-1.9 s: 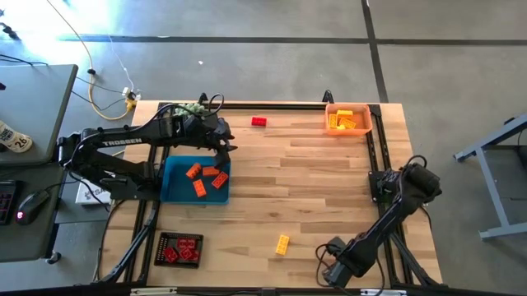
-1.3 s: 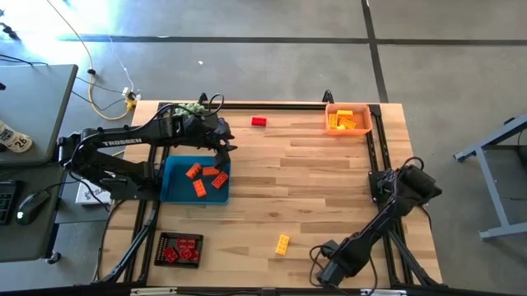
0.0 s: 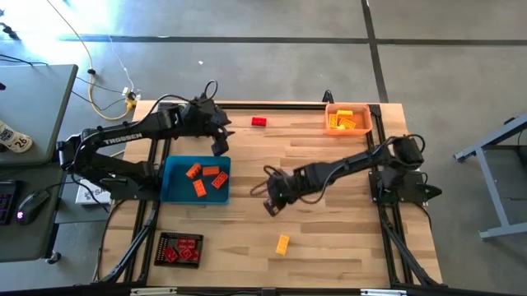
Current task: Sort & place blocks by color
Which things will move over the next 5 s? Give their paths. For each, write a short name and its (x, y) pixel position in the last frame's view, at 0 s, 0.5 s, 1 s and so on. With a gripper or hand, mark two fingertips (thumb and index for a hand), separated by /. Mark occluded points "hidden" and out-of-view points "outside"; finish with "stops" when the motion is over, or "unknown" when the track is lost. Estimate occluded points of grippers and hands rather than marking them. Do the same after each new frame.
orange block: hidden (266, 165) (265, 138) (261, 124) (262, 117) (260, 120) (261, 121) (261, 121) (261, 122) (256, 126) (237, 136)
robot's left gripper: (232, 124)/(234, 133) (243, 123)/(244, 132) (244, 120)/(248, 126) (245, 117)/(250, 120) (246, 116)/(251, 119) (256, 120)/(260, 124) (262, 121)/(266, 125) (262, 119)/(264, 121) (263, 121)/(264, 123) (260, 125)/(261, 127) (239, 135)/(240, 137)
robot's right gripper: (274, 204)/(278, 201) (265, 177)/(268, 174) (262, 145)/(265, 141) (256, 130)/(259, 126) (257, 125)/(261, 121) (257, 128)/(261, 125) (257, 130)/(261, 127) (256, 132)/(260, 129) (256, 133)/(261, 129) (255, 133)/(262, 128) (256, 138)/(263, 133)

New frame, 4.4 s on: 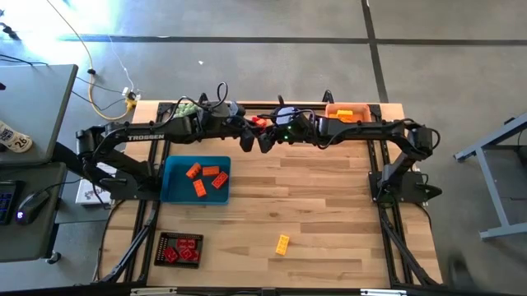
orange block: (260, 123) (241, 134) (215, 154) (209, 166) (208, 174) (207, 180) stops
robot's left gripper: (261, 126)/(262, 127) (245, 131)/(247, 133) (214, 153)/(215, 155) (205, 168)/(206, 171) (203, 167)/(205, 174) (210, 163)/(212, 172) (211, 165)/(214, 172) stops
robot's right gripper: (255, 134)/(261, 129) (256, 138)/(262, 133) (259, 130)/(266, 126) (262, 135)/(268, 131) (264, 163)/(270, 159) (264, 191)/(273, 190) (275, 221)/(284, 219) (286, 227)/(296, 227) (282, 236)/(293, 238) (282, 242)/(293, 244) (277, 242)/(287, 244)

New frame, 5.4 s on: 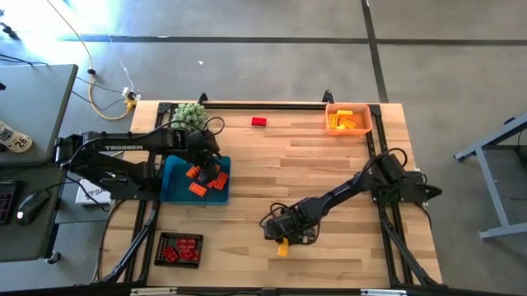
yellow block: (283, 246) (278, 242) (272, 232) (266, 197) (282, 152) (312, 123) (334, 113) (338, 115) (339, 117) stops
hand on the left: outside outside outside outside outside outside outside (217, 284)/(214, 275) (221, 277)/(215, 268) (224, 269)/(216, 260) (221, 270)/(213, 261)
robot's left gripper: (213, 161)/(217, 169) (214, 161)/(217, 169) (214, 161)/(217, 169) (216, 160)/(219, 168) (228, 154)/(230, 162) (242, 135)/(245, 144) (250, 118)/(254, 126) (262, 108)/(265, 117) (264, 108)/(267, 116) (262, 109)/(264, 117) (259, 110)/(261, 118)
robot's right gripper: (279, 242)/(287, 242) (280, 241)/(285, 241) (268, 231)/(274, 231) (261, 195)/(266, 195) (276, 148)/(281, 147) (310, 117)/(315, 116) (331, 108)/(336, 107) (337, 110)/(343, 109) (337, 116)/(343, 114) stops

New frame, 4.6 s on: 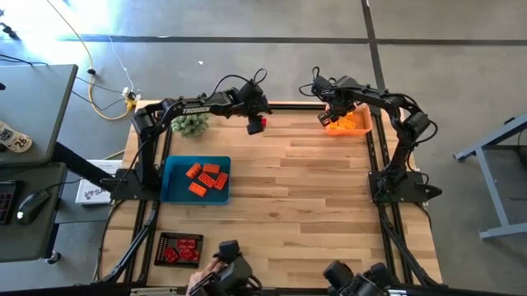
hand on the left: (225, 267)/(217, 258) (220, 270)/(212, 262) (213, 276)/(205, 270) outside outside outside outside outside outside outside outside
robot's left gripper: (261, 108)/(262, 117) (259, 111)/(261, 119) (254, 108)/(256, 117) (241, 101)/(244, 110) (223, 98)/(228, 107) (219, 97)/(224, 105) (219, 97)/(224, 105) (220, 97)/(226, 105) (220, 97)/(226, 105) (220, 97)/(226, 105) (230, 93)/(235, 101)
robot's right gripper: (337, 117)/(345, 113) (335, 119)/(343, 114) (332, 113)/(341, 108) (303, 90)/(312, 87) (274, 74)/(281, 69) (265, 77)/(270, 68) (260, 98)/(263, 90) (260, 115)/(262, 108) (258, 122)/(260, 115) (261, 122)/(263, 114) (256, 100)/(260, 92)

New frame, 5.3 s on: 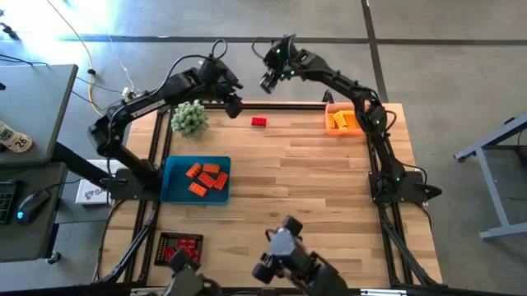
hand on the left: outside (217, 284)/(205, 276) (220, 286)/(208, 278) (225, 286)/(211, 279) (228, 287)/(214, 280) (229, 289)/(215, 282) (230, 292)/(216, 285) outside outside outside outside
hand on the right: (283, 271)/(295, 258) (289, 260)/(303, 248) (290, 260)/(304, 248) (289, 262)/(304, 250) (290, 262)/(304, 250) (292, 265)/(305, 253) (294, 269)/(306, 256) (290, 267)/(298, 253) (285, 263)/(287, 249) (283, 267)/(285, 251) (284, 270)/(288, 256)
robot's left gripper: (235, 92)/(240, 99) (241, 99)/(248, 105) (243, 114)/(250, 119) (241, 114)/(248, 119) (243, 117)/(250, 122) (252, 118)/(258, 124) (252, 115)/(258, 121) (246, 102)/(252, 109) (230, 82)/(238, 88) stops
robot's right gripper: (262, 79)/(268, 72) (269, 59)/(276, 52) (271, 63)/(277, 57) (271, 67)/(277, 60) (271, 67)/(277, 61) (271, 67)/(278, 60) (272, 75)/(277, 68) (266, 94)/(268, 86) (267, 115)/(265, 106) (268, 122)/(265, 114) (271, 126)/(269, 118)

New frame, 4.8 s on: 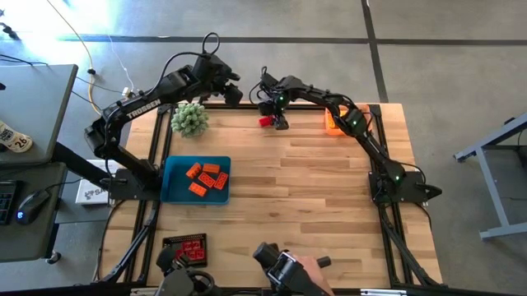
red block: (266, 121) (267, 123) (268, 125) (268, 122) (254, 117) hidden hidden hidden (233, 138) (222, 152) (196, 180)
hand on the right: (284, 268)/(287, 252) (283, 274)/(288, 261) (284, 285)/(291, 274) outside outside outside outside outside outside outside outside
robot's left gripper: (229, 81)/(236, 87) (229, 81)/(236, 88) (226, 90)/(233, 96) (230, 102)/(235, 104) (236, 110)/(240, 111) (241, 119)/(244, 121) (243, 128)/(247, 130) (245, 129)/(246, 130) (239, 137)/(240, 139) (221, 149)/(222, 152) (193, 180)/(193, 183)
robot's right gripper: (271, 126)/(269, 118) (272, 127)/(271, 122) (274, 130)/(273, 126) (273, 126)/(273, 121) (261, 123)/(261, 116) (254, 133)/(255, 127) (251, 131)/(252, 125) (250, 134)/(252, 127) (248, 145)/(252, 131) (251, 153)/(257, 139) (250, 156)/(256, 143)

